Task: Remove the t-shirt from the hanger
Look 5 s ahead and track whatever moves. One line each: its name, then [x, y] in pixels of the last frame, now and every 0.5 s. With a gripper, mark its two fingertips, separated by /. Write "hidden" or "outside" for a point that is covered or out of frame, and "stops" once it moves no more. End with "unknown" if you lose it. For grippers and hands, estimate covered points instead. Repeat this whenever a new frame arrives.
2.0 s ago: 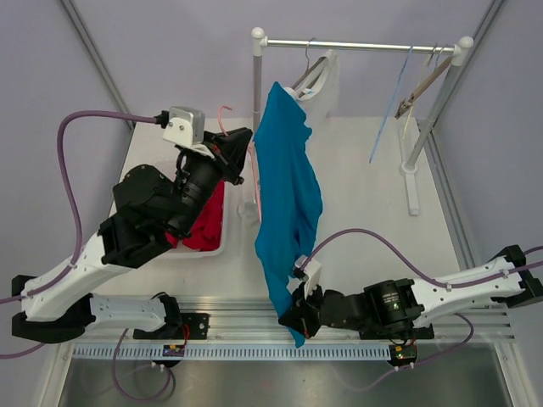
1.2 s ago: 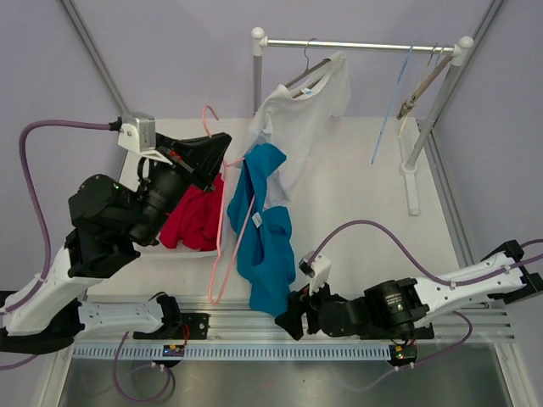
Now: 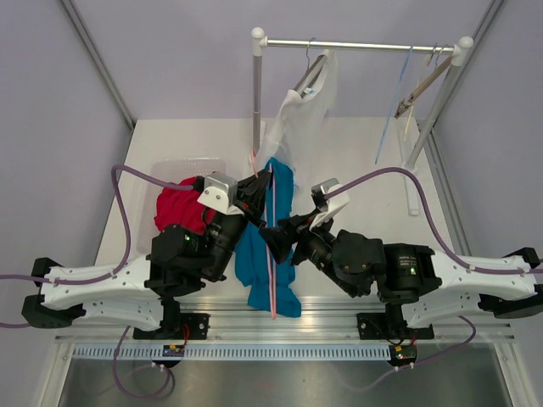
blue t-shirt: [268, 242] [267, 239] [265, 232] [278, 214] [298, 186] [295, 196] [281, 204] [262, 204] [187, 156] [139, 137] [173, 187]
pink wire hanger: [269, 234] [272, 231] [278, 222] [295, 219] [303, 212] [299, 216] [292, 223] [306, 231] [336, 233] [316, 231] [316, 225]
white t-shirt: [300, 127] [300, 127] [299, 124] [299, 126] [298, 130] [294, 134] [297, 129] [297, 133] [293, 142] [290, 146] [289, 147]
robot's left gripper: [266, 171]/[267, 172] [265, 173]/[266, 173] [239, 177]/[270, 192] [213, 185]/[246, 187] [210, 179]/[237, 186] [180, 185]/[203, 192] [253, 197]/[281, 207] [249, 178]/[249, 178] [163, 110]/[164, 109] [97, 53]/[98, 52] [168, 150]/[169, 150]
robot's right gripper: [260, 229]/[278, 220] [261, 227]/[263, 226] [273, 233]/[273, 233] [285, 234]/[285, 234] [290, 233]/[290, 233] [295, 232]/[295, 232] [299, 239]/[299, 239] [319, 253]/[319, 253] [360, 263]/[360, 263] [330, 261]/[330, 261] [329, 252]/[329, 252]

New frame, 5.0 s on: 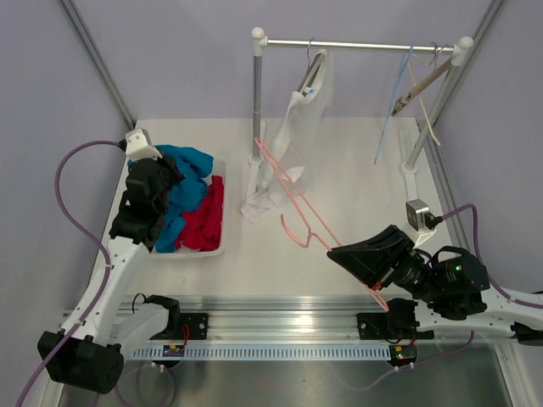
blue t-shirt: [176, 191] [185, 202] [186, 206] stops
pink wire hanger: [316, 225] [338, 194] [346, 174] [342, 145] [344, 113] [353, 96] [355, 92] [353, 89] [353, 83] [355, 85] [352, 94]
robot's left gripper: [171, 159]/[172, 159] [172, 208]/[193, 193] [171, 188]/[196, 180] [178, 201]/[205, 201] [196, 212]/[222, 225] stops
robot's right gripper: [327, 250]/[327, 250] [337, 212]/[337, 212] [334, 184]/[334, 184] [333, 140]/[333, 140] [342, 111]/[342, 111] [351, 97]/[351, 97] [354, 94]/[354, 94] [364, 92]/[367, 110] [333, 100]/[354, 112] [286, 83]/[313, 88] [304, 97]/[309, 98]

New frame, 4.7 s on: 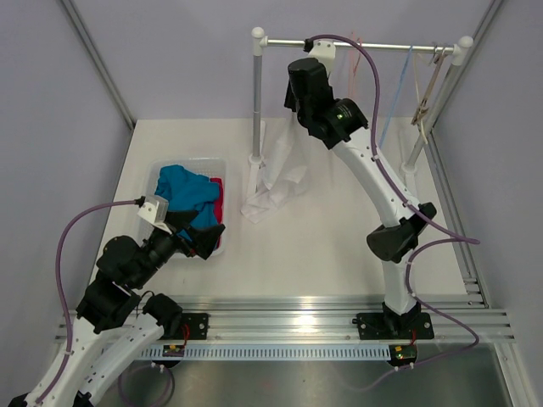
pink wire hanger: [354, 87] [351, 101] [353, 106] [353, 105] [353, 102] [354, 103] [353, 103] [350, 103] stops
white t-shirt: [288, 149] [290, 149] [294, 134] [297, 138] [286, 182] [276, 209] [272, 209] [265, 202] [258, 194] [251, 174] [246, 165]
grey hanger with metal hook: [309, 81] [310, 80] [313, 75] [313, 98] [291, 152] [275, 179] [271, 178] [261, 174] [255, 171] [252, 164] [250, 166]
robot's left gripper: [198, 211]/[224, 224] [198, 211]/[224, 224] [198, 211]/[224, 224] [202, 211]/[226, 224] [233, 195]/[247, 199] [270, 182]/[283, 184] [267, 184]/[281, 186] [273, 183]/[277, 184] [271, 181]/[274, 182] [266, 163]/[269, 163] [265, 164]/[267, 165]
robot's right gripper: [294, 92]/[307, 94] [309, 100]/[311, 100] [315, 91]/[317, 91] [318, 117]/[320, 117] [297, 184]/[299, 184] [281, 217]/[283, 216] [284, 209]/[285, 208] [262, 222]/[276, 217] [262, 274]/[280, 263] [272, 290]/[272, 290] [285, 279]/[285, 279]

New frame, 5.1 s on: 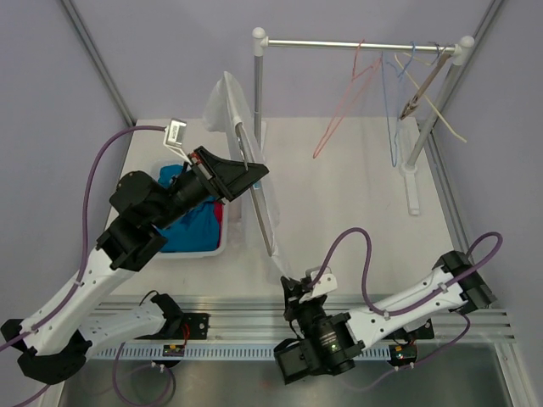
white t-shirt: [246, 165] [241, 167] [235, 161] [235, 159] [236, 161] [230, 157] [246, 129] [241, 135] [229, 150] [166, 93] [171, 153]
grey hanger with metal hook: [250, 168] [243, 167] [249, 163] [254, 160] [253, 159] [250, 149] [281, 143] [279, 154] [293, 181] [287, 250] [292, 242]
robot's left gripper: [264, 165]/[265, 166] [256, 166]/[257, 167] [265, 162]/[268, 162] [272, 162]/[274, 162] [271, 167]/[273, 168] [247, 173]/[263, 181] [228, 181]/[253, 189] [256, 159]/[261, 160] [200, 109]/[201, 109] [134, 42]/[135, 42] [145, 107]/[145, 107]
robot's right gripper: [284, 276]/[284, 276] [260, 268]/[294, 263] [287, 277]/[310, 262] [256, 230]/[285, 214] [263, 216]/[274, 209] [271, 203]/[271, 203] [294, 190]/[294, 190] [290, 199]/[290, 199] [317, 221]/[317, 221] [319, 283]/[319, 283] [322, 275]/[322, 275]

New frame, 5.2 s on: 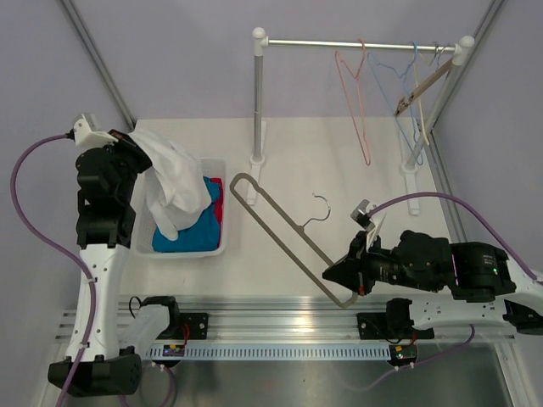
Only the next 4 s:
white t-shirt: [173, 182] [182, 200] [188, 206] stops
grey hanger with metal hook: [294, 238] [284, 201] [295, 154] [306, 112] [310, 83] [311, 72] [310, 76] [312, 81] [311, 81]
robot's left gripper: [150, 135]/[151, 135] [163, 199]/[182, 181] [152, 185]/[181, 173] [190, 201]/[215, 213] [223, 245]/[237, 269] [223, 246]/[237, 271] [222, 246]/[236, 270] [221, 243]/[237, 266] [224, 237]/[242, 257]
robot's right gripper: [323, 271]/[323, 271] [309, 233]/[309, 233] [300, 187]/[300, 187] [310, 140]/[310, 140] [310, 117]/[310, 117] [318, 102]/[318, 102] [305, 104]/[315, 103] [314, 121]/[346, 120] [339, 200]/[366, 194]

